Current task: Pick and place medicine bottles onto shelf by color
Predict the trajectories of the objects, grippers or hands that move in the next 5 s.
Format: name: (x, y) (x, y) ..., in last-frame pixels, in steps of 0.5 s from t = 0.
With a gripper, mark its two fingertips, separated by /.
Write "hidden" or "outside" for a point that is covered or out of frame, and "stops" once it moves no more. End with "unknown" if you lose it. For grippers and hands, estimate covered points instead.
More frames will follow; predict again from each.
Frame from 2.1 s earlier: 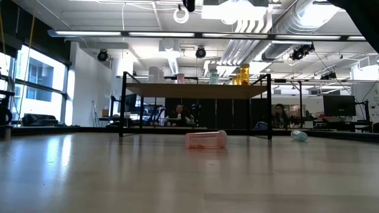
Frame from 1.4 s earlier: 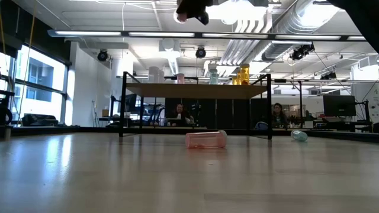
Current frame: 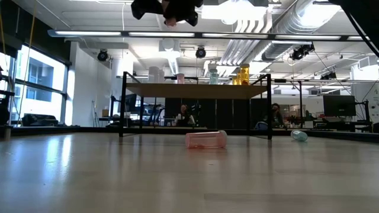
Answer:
small pink bottle: (169, 12) (168, 12) (168, 12) (167, 16) (166, 20) (170, 35) (176, 57) (180, 73) (180, 76) stops
robot's left gripper: (169, 13)/(170, 1) (170, 11)/(170, 2) (170, 8)/(170, 1) (169, 12)/(170, 7) (166, 19)/(168, 15) (169, 25)/(173, 22) (177, 58)/(181, 56) (179, 69)/(182, 68) (180, 72)/(183, 72) stops
robot's right gripper: (167, 19)/(167, 23) (166, 18)/(166, 22) (166, 18)/(167, 22) (170, 19)/(173, 30) (182, 19)/(185, 28) (202, 12)/(207, 18) (206, 15)/(211, 21) stops

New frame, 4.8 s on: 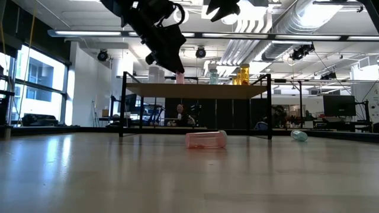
robot's left gripper: (179, 73)/(183, 72) (178, 72)/(184, 70) (171, 49)/(177, 47) (154, 41)/(160, 38) (156, 55)/(162, 52) (160, 64)/(166, 61) (157, 67)/(163, 65) (156, 73)/(163, 71) (155, 73)/(162, 72) (153, 72)/(160, 71) (154, 59)/(160, 57)
robot's right gripper: (206, 15)/(211, 21) (207, 16)/(212, 22) (208, 16)/(213, 23) (208, 16)/(213, 23) (208, 16)/(213, 23) (206, 19)/(211, 25) (205, 23)/(210, 29) stops

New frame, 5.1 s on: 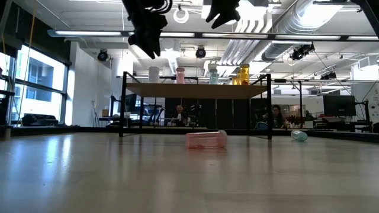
robot's left gripper: (154, 58)/(159, 56) (156, 38)/(160, 33) (151, 32)/(156, 26) (149, 20)/(151, 13) (146, 5)/outside (146, 6)/outside (145, 8)/(145, 0) (141, 18)/(144, 12) stops
robot's right gripper: (206, 22)/(211, 28) (219, 21)/(222, 28) (227, 16)/(230, 25) (223, 4)/(230, 13) outside (264, 18)/(278, 24) (331, 25)/(344, 34) outside outside outside outside

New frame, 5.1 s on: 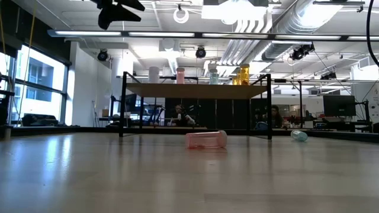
large white bottle: hidden hidden hidden hidden (375, 91) (260, 43) (224, 23) (189, 3) stops
robot's left gripper: (141, 20)/(145, 11) (141, 20)/(145, 11) (141, 20)/(145, 11) (141, 20)/(145, 10) (143, 16)/(145, 6) (137, 28)/(139, 18) (136, 27)/(134, 13) (144, 17)/outside (163, 11)/outside (183, 20)/outside (187, 19)/outside
robot's right gripper: outside outside outside outside outside/(375, 118) (256, 50)/(260, 64) (202, 26)/(209, 38) outside/(190, 12) outside/(184, 7) outside/(185, 12) (182, 0)/(186, 13)

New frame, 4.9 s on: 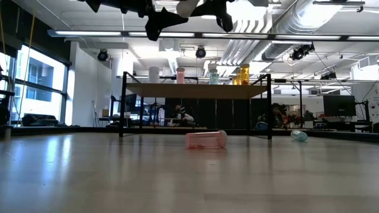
robot's left gripper: (187, 19)/outside (188, 15)/(188, 0) (188, 13)/(188, 1) (188, 13)/outside (188, 10)/outside stops
robot's right gripper: (182, 1)/(186, 14) outside/(184, 10) outside/(185, 10) outside/(184, 9) outside/(183, 9) outside/(184, 12) outside/(189, 11) outside/(190, 13) outside/(197, 11) (206, 2)/(213, 16) outside

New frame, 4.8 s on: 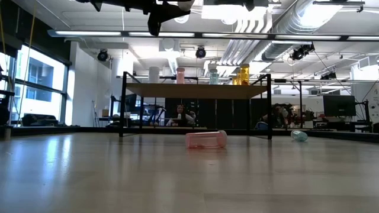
large white bottle: (186, 1) hidden hidden hidden hidden hidden (190, 6) (193, 19) (185, 18) (176, 17) (170, 16)
robot's left gripper: (190, 10)/outside (190, 9)/outside (190, 7)/outside outside outside outside (180, 16)/outside (167, 7)/outside (159, 15)/outside (159, 22)/outside (169, 26)/outside
robot's right gripper: outside/(215, 6) outside outside outside outside outside (187, 0)/(189, 10) (188, 21)/(191, 32) (176, 30)/(179, 43) (166, 18)/(170, 34) (166, 14)/(169, 30)

